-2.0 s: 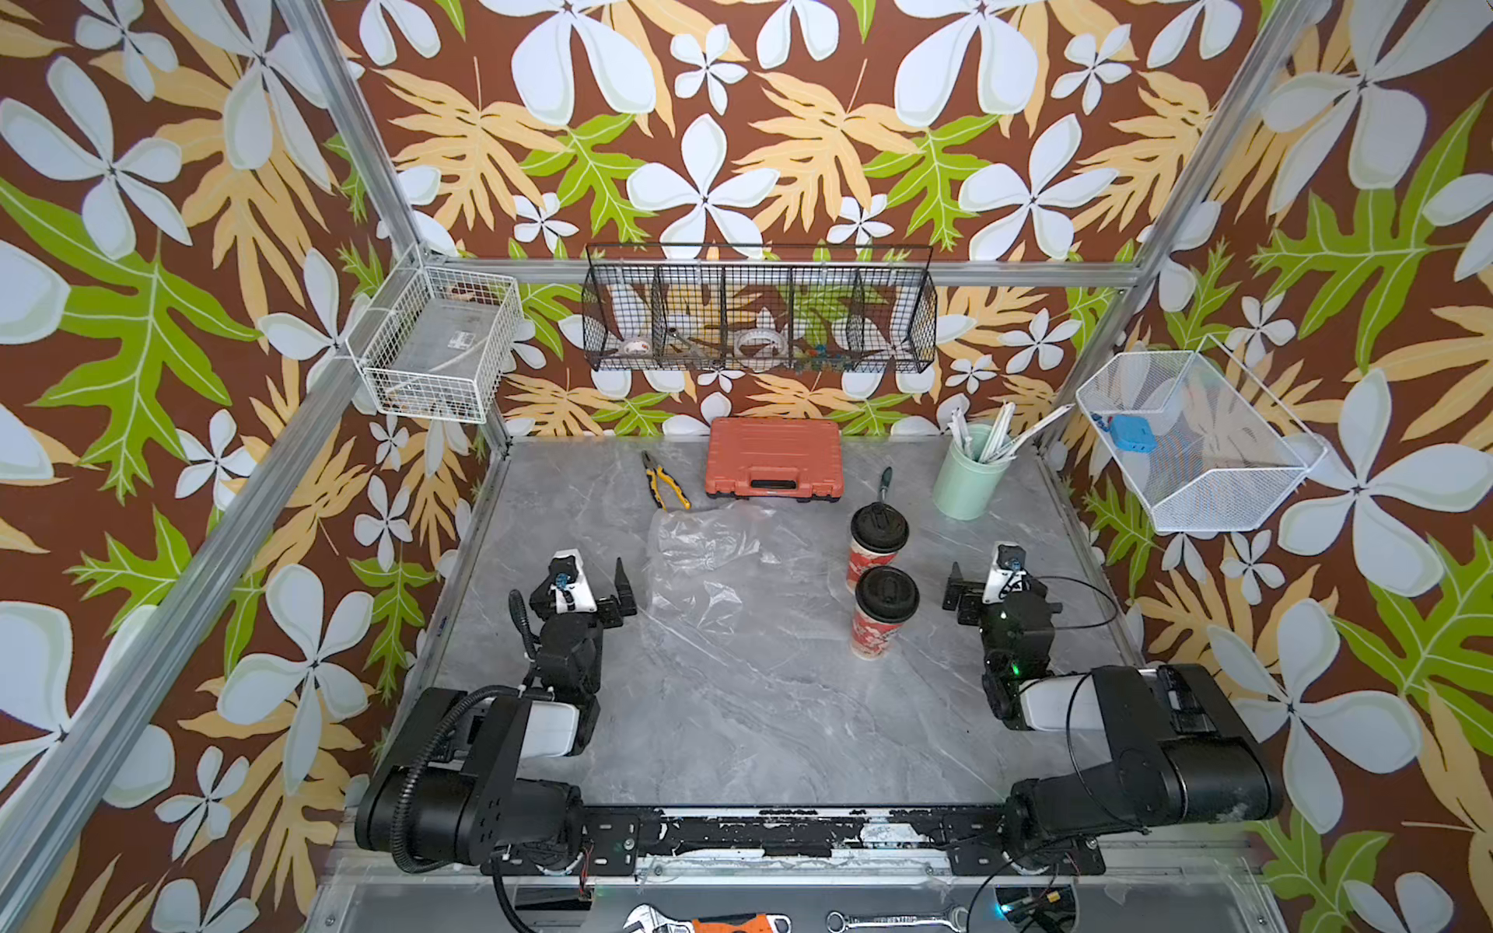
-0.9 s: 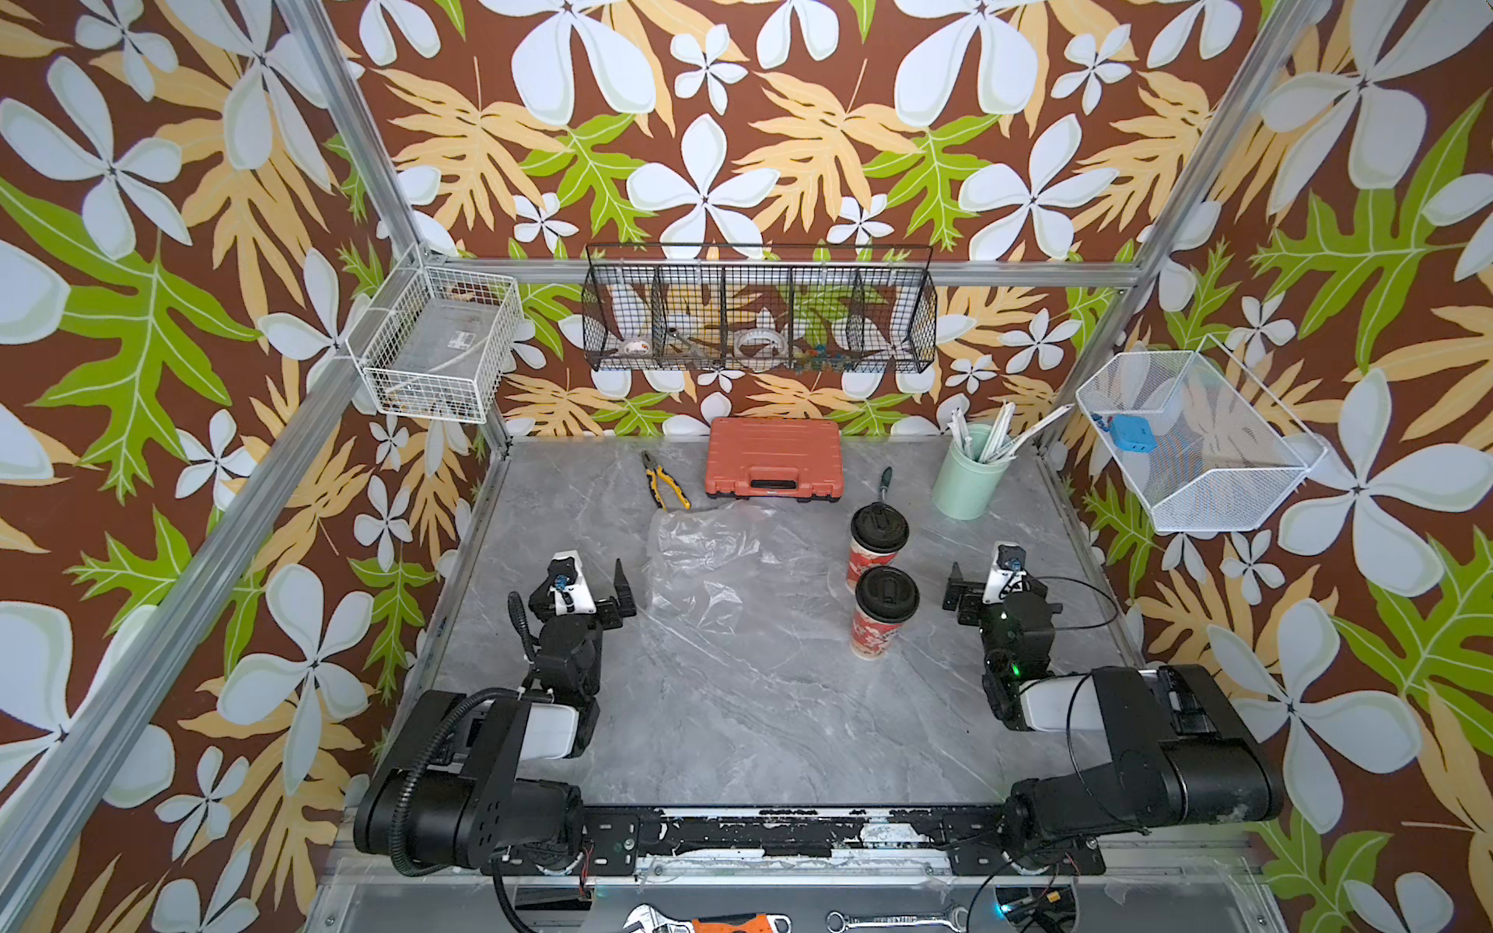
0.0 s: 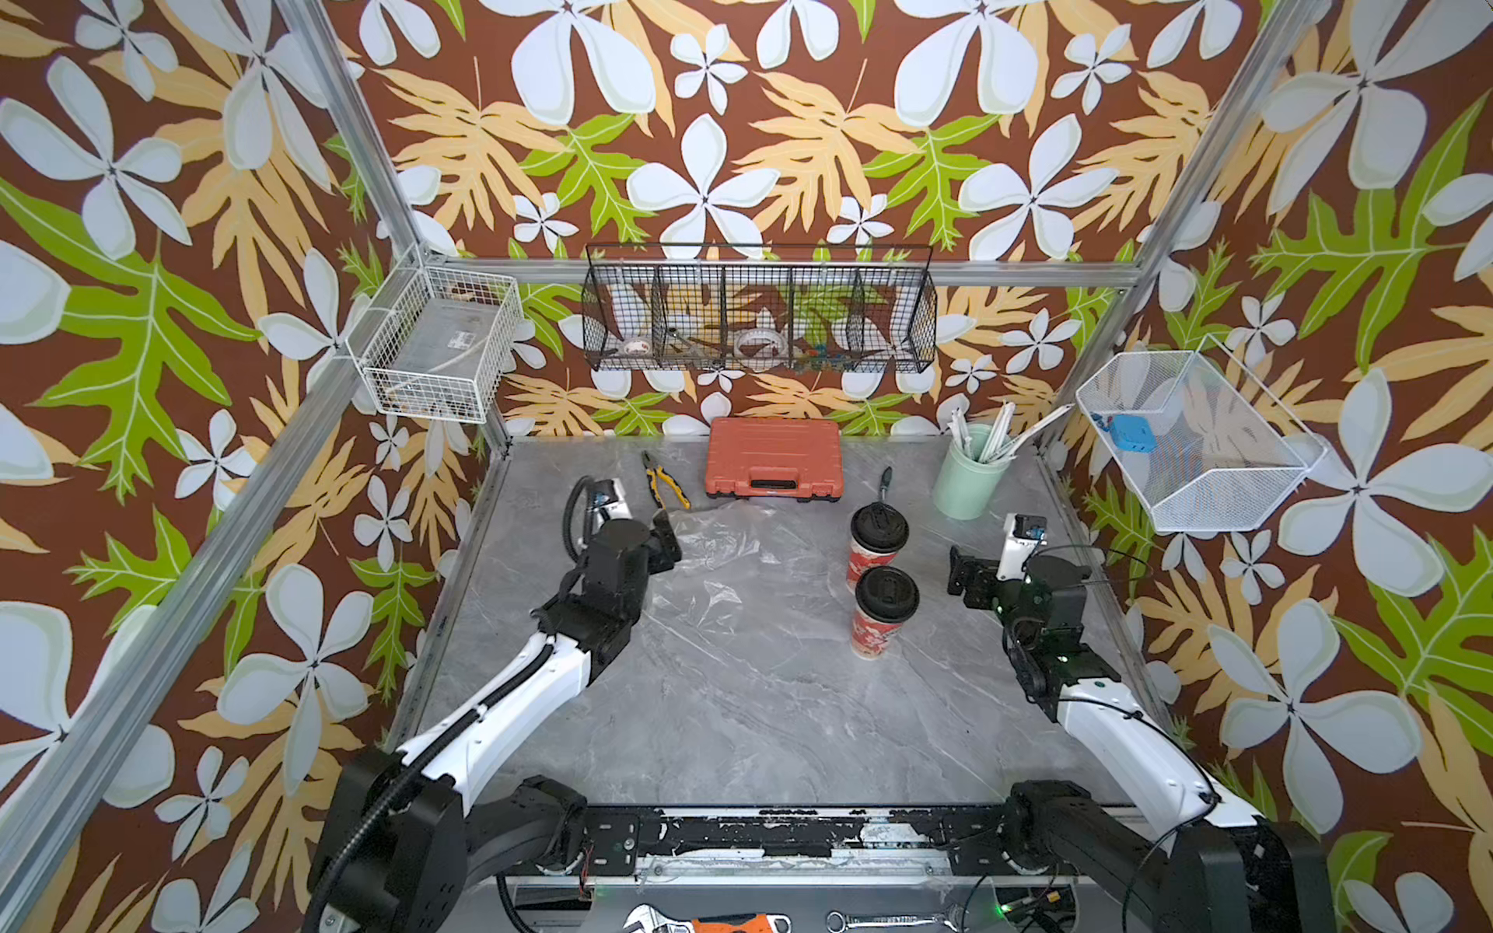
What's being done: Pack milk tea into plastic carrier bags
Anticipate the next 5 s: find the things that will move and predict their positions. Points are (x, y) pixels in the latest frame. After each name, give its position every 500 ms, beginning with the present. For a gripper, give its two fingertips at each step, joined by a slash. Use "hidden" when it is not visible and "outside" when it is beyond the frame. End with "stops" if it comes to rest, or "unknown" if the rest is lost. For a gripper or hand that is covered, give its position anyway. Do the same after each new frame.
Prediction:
clear plastic bag: (728, 567) (728, 567) (728, 567) (728, 566) (729, 566) (732, 575) (733, 590) (743, 600) stops
robot's left gripper: (619, 527)/(663, 514) (751, 515)/(787, 511) (774, 545)/(814, 541) (760, 562)/(800, 559) (768, 569)/(780, 569) (763, 559)/(765, 559) (739, 553)/(741, 553) (732, 553)/(733, 553) stops
robot's right gripper: (954, 549)/(1007, 555) (949, 558)/(1000, 564) (947, 561)/(998, 566) (947, 561)/(998, 566) (947, 560)/(999, 566) (960, 543)/(1004, 550) (866, 549)/(896, 547) (769, 549)/(797, 552) (748, 562)/(778, 563) (755, 573)/(778, 571) (777, 579)/(780, 578)

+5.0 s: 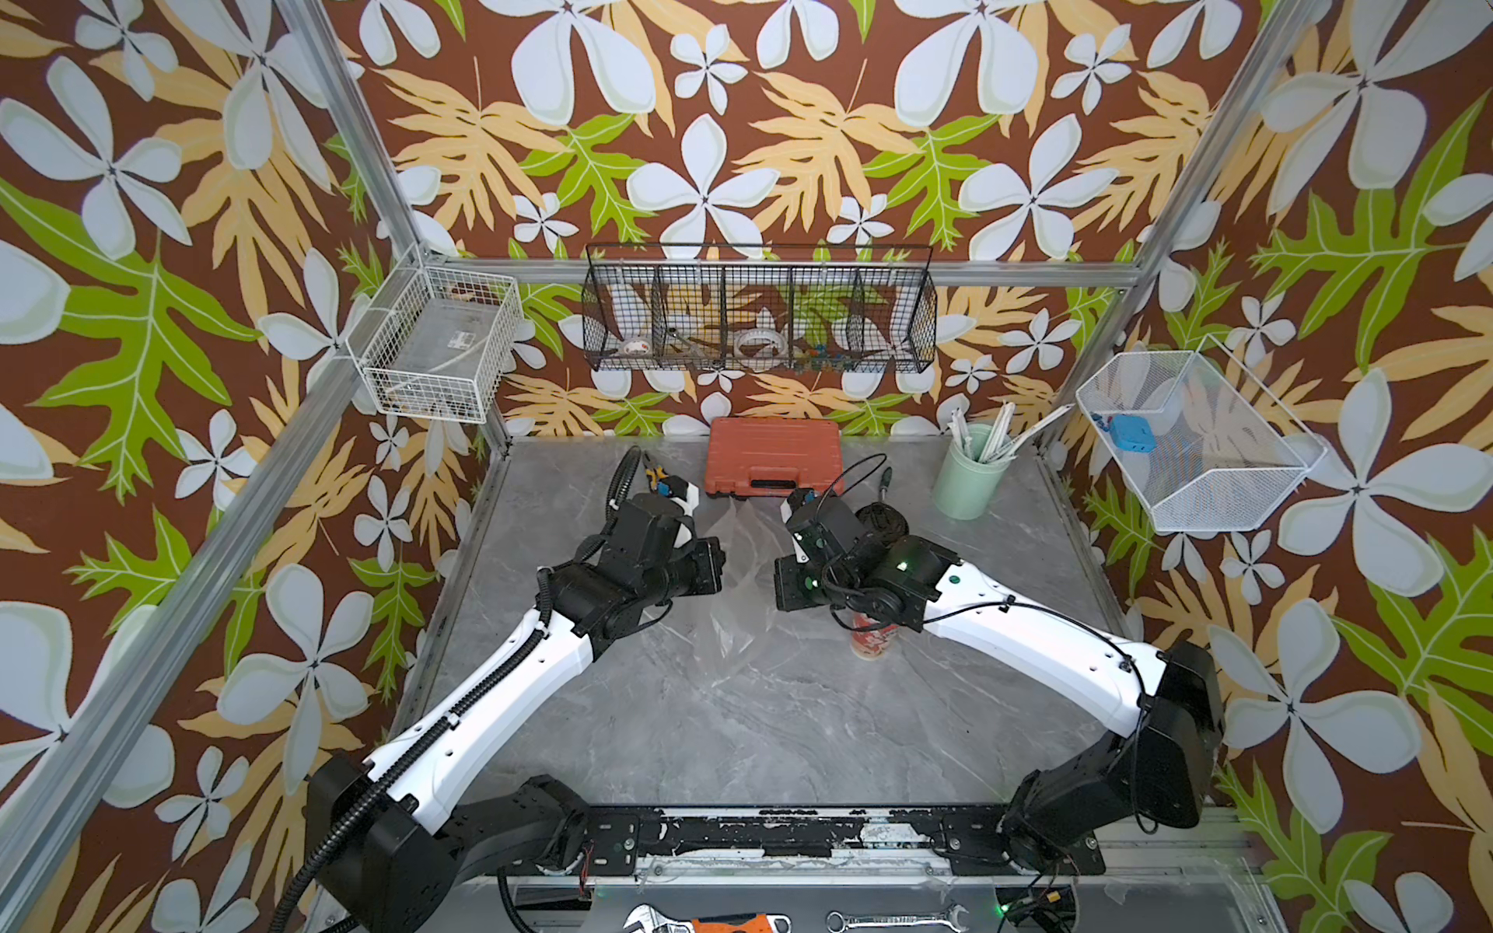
clear plastic bag: (739, 609) (739, 604) (761, 613) (763, 618) (763, 618) (752, 613) (742, 605) (747, 606) (754, 604) (769, 606) (772, 601)
robot's left gripper: (723, 557)/(724, 557) (685, 544)/(726, 538) (719, 561)/(764, 559) (724, 586)/(771, 587) (731, 585)/(776, 587) (708, 585)/(720, 586) (711, 578)/(713, 578) (716, 579)/(739, 581) (745, 592)/(747, 592) (773, 604)/(774, 604) (753, 575)/(755, 575)
robot's right gripper: (777, 579)/(780, 578) (772, 571)/(774, 571) (772, 570)/(773, 570) (776, 567)/(778, 567) (776, 564)/(777, 564) (787, 562)/(788, 562) (790, 557)/(791, 557) (768, 564)/(782, 564) (763, 567)/(792, 568) (772, 585)/(816, 587) (815, 603)/(820, 603)

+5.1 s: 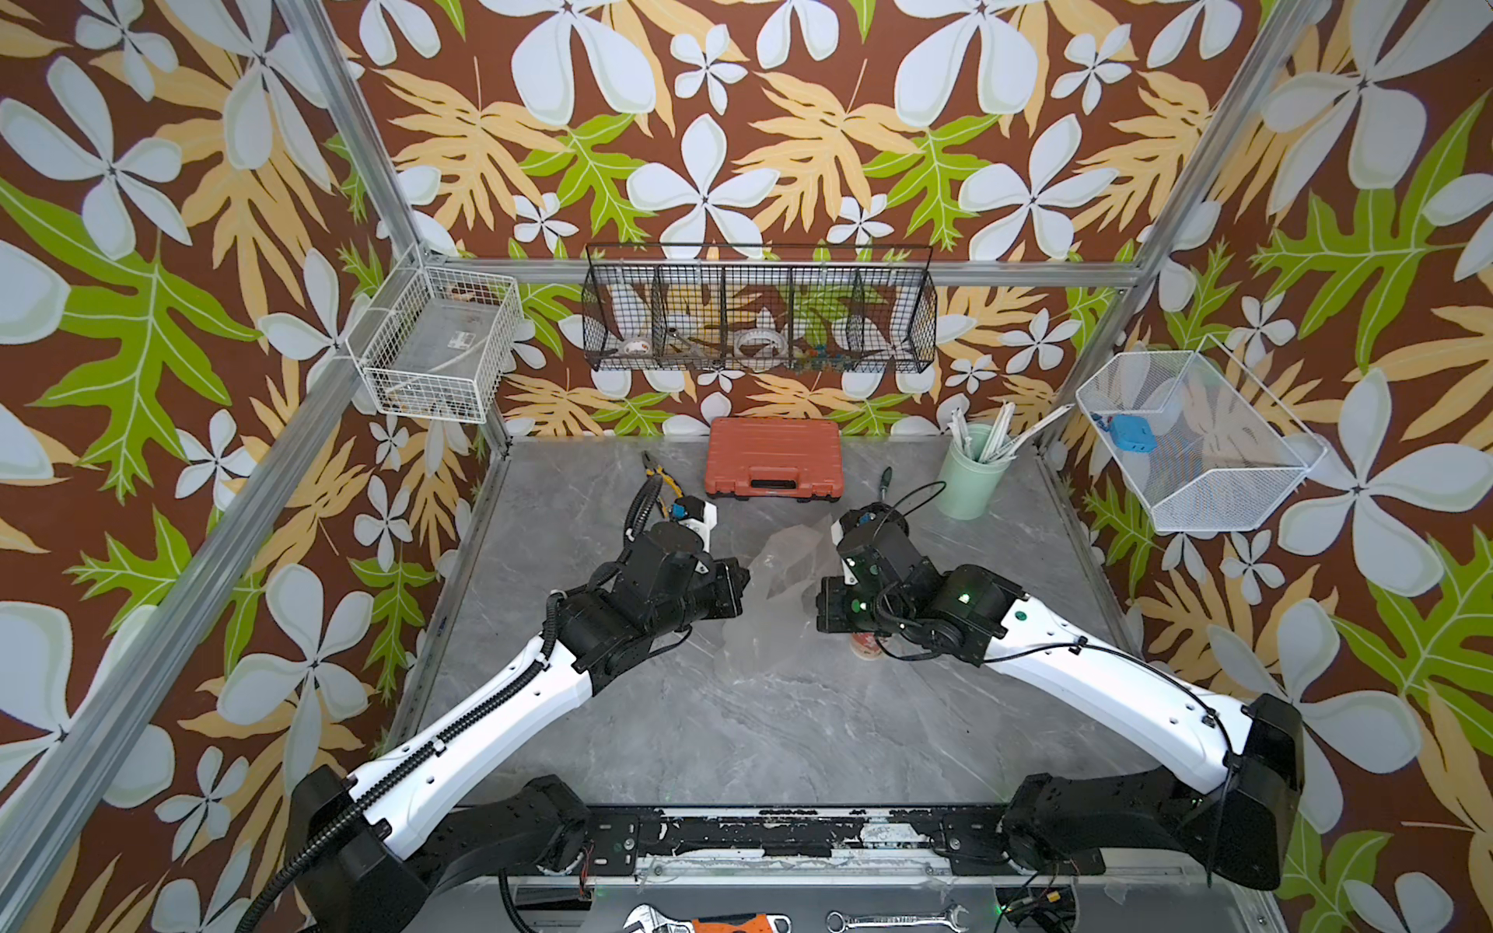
robot's left gripper: (747, 575)/(749, 575) (709, 579)/(727, 577) (728, 558)/(772, 566) (723, 564)/(748, 573) (720, 577)/(722, 577) (731, 572)/(733, 572) (730, 583)/(732, 583) stops
robot's right gripper: (817, 602)/(818, 602) (789, 586)/(790, 586) (773, 588)/(775, 588) (781, 592)/(782, 592) (805, 591)/(813, 590) (804, 561)/(830, 557) (861, 568)/(910, 561) (866, 579)/(920, 575) (872, 566)/(923, 579) (866, 563)/(921, 573) (860, 578)/(915, 586)

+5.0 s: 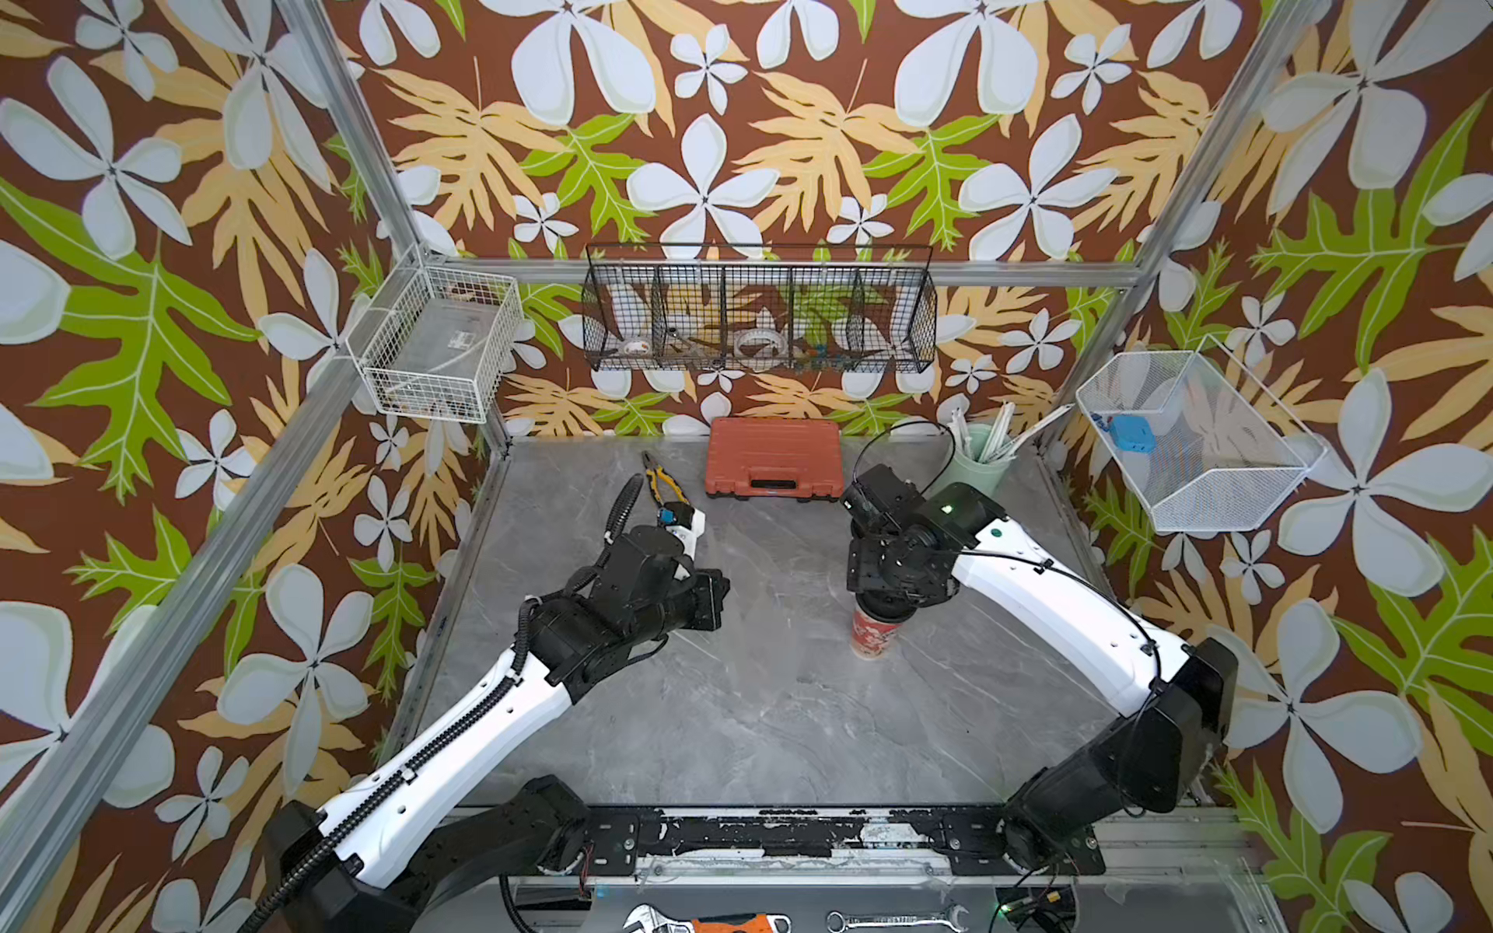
clear plastic bag: (756, 620) (754, 623) (754, 623) (754, 623) (763, 619) (780, 606) (789, 606) (790, 606) (786, 611) (788, 618) (792, 629)
red cup with black lid: (880, 611) (880, 611) (880, 611) (880, 607) (890, 561) (893, 525) (869, 526) (851, 540) (843, 585) (831, 614) (816, 633)
robot's left gripper: (726, 585)/(728, 585) (725, 587)/(726, 587) (723, 589)/(725, 589) (723, 591)/(724, 591) (736, 588)/(737, 588) (771, 575)/(773, 575) (781, 578)/(783, 578) (784, 575)/(785, 574) (773, 580)/(774, 580) stops
robot's right gripper: (860, 578)/(915, 586) (863, 586)/(913, 592) (863, 589)/(912, 595) (867, 585)/(910, 590) (881, 545)/(925, 549) (899, 508)/(944, 513) (886, 507)/(926, 514) (864, 533)/(900, 540) (856, 564)/(896, 566) (823, 604)/(865, 593) (800, 623)/(839, 610)

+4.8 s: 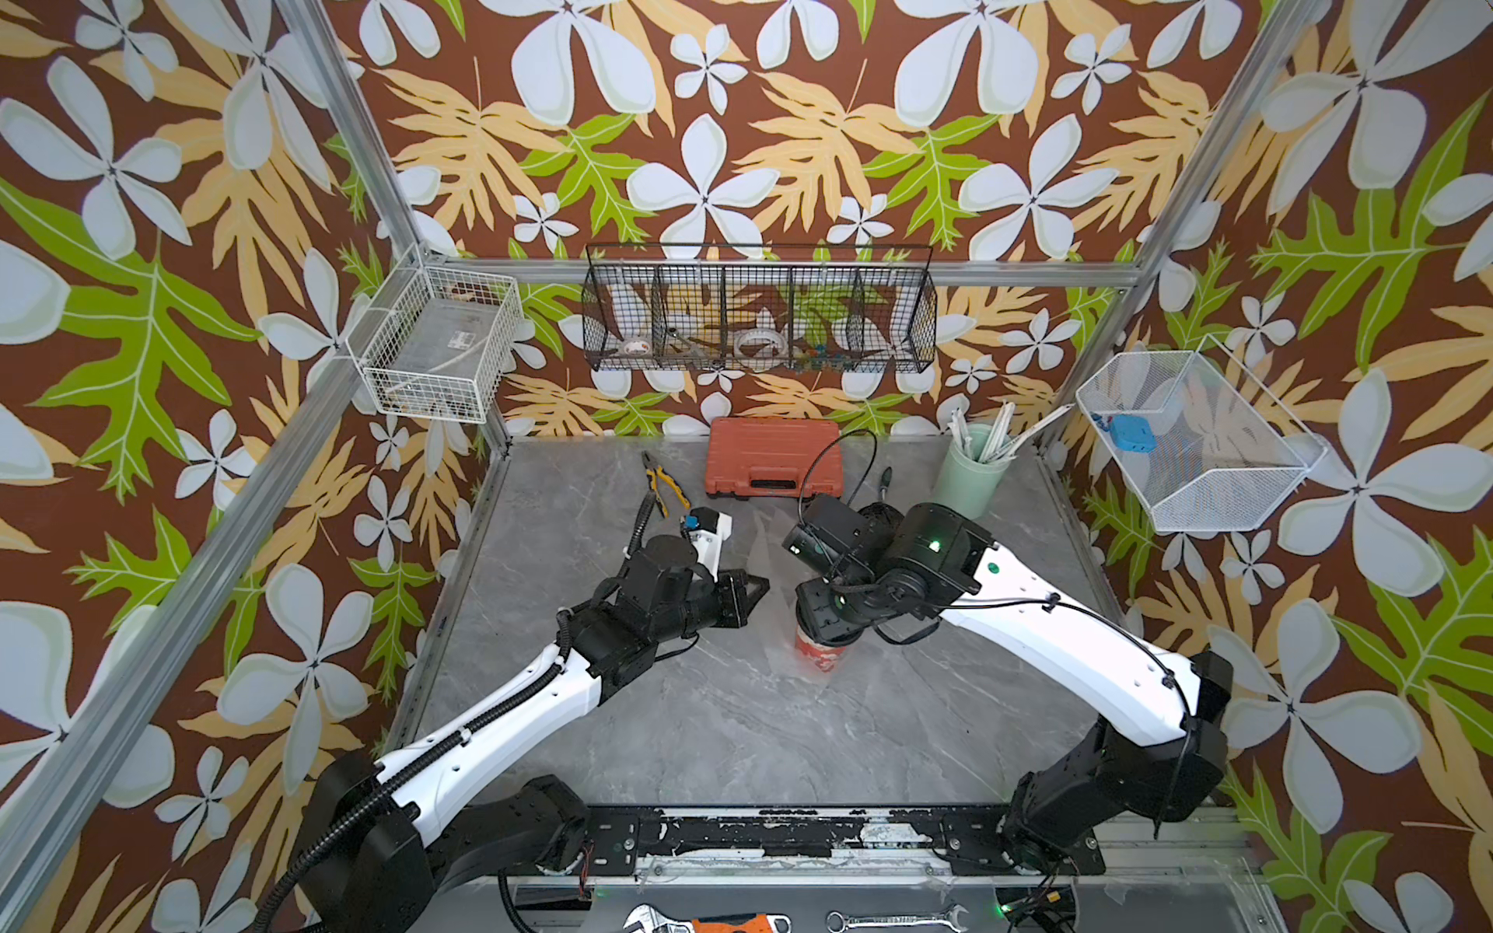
red cup with black lid: (824, 625) (805, 646) (802, 643) (809, 657) (794, 671) stops
robot's right gripper: (809, 617)/(850, 603) (788, 638)/(826, 625) (785, 631)/(822, 619) (791, 642)/(837, 625) (783, 615)/(837, 599) (802, 570)/(852, 560) (855, 516)/(904, 513) (865, 518)/(913, 515) (860, 522)/(908, 517) stops

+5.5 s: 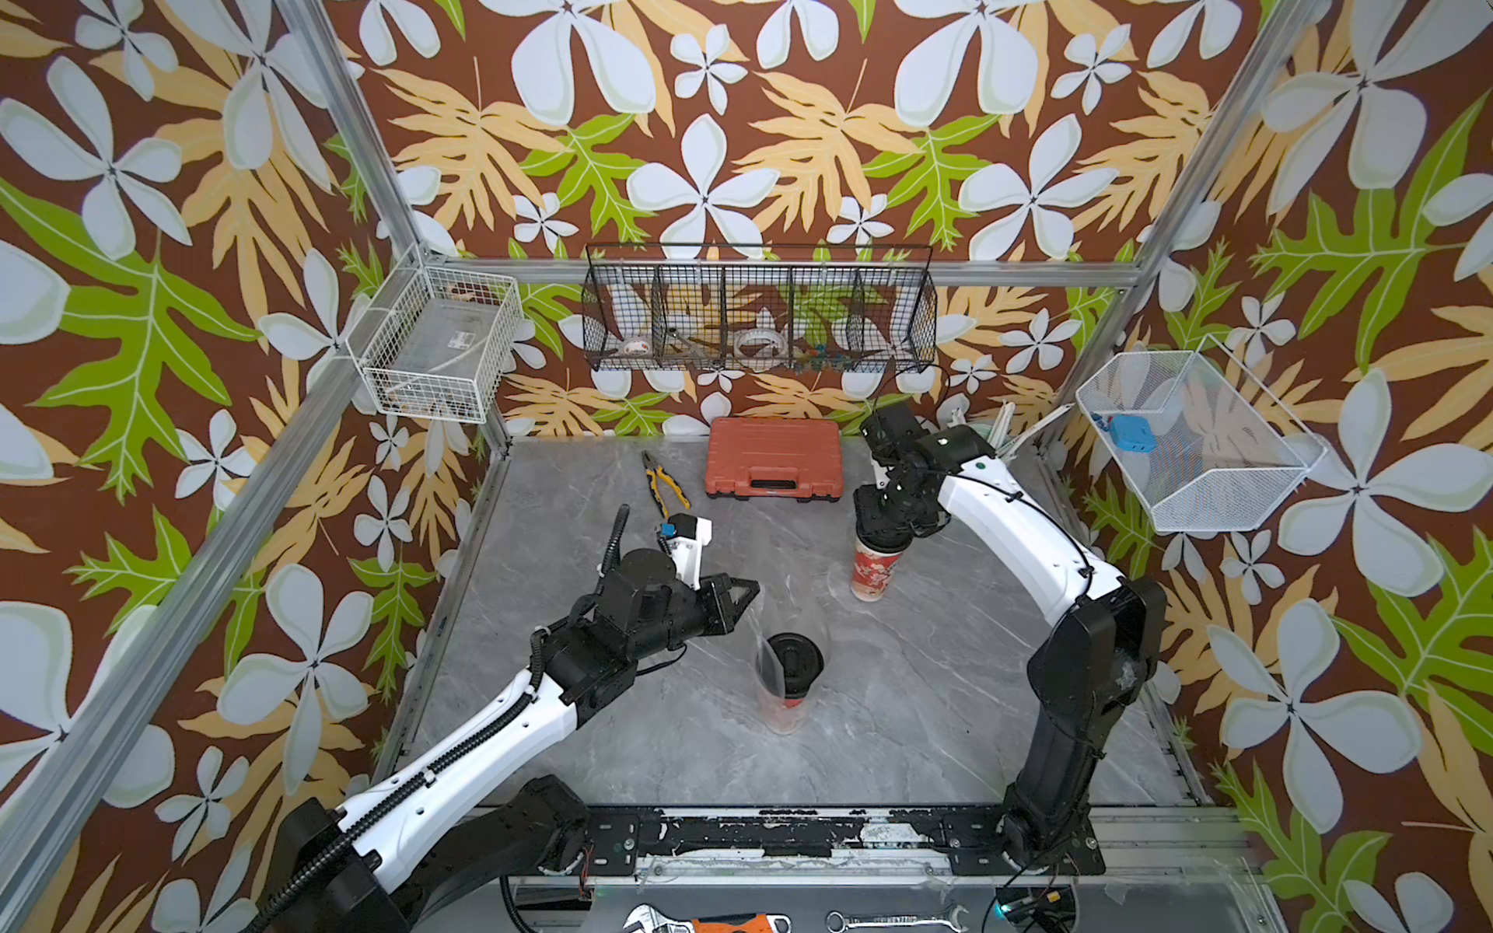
red cup with black lid: (877, 555) (887, 504) (847, 471) (842, 501) (840, 536) (820, 546) (810, 564) (805, 571) (798, 567) (791, 589) (786, 602)
robot's right gripper: (863, 526)/(902, 523) (879, 480)/(919, 480) (863, 446)/(901, 449) (842, 503)/(881, 503) (838, 519)/(879, 515) (794, 523)/(835, 513) (792, 553)/(831, 541) (781, 579)/(818, 567) (779, 554)/(817, 544) (776, 581)/(813, 573) (781, 583)/(817, 575)

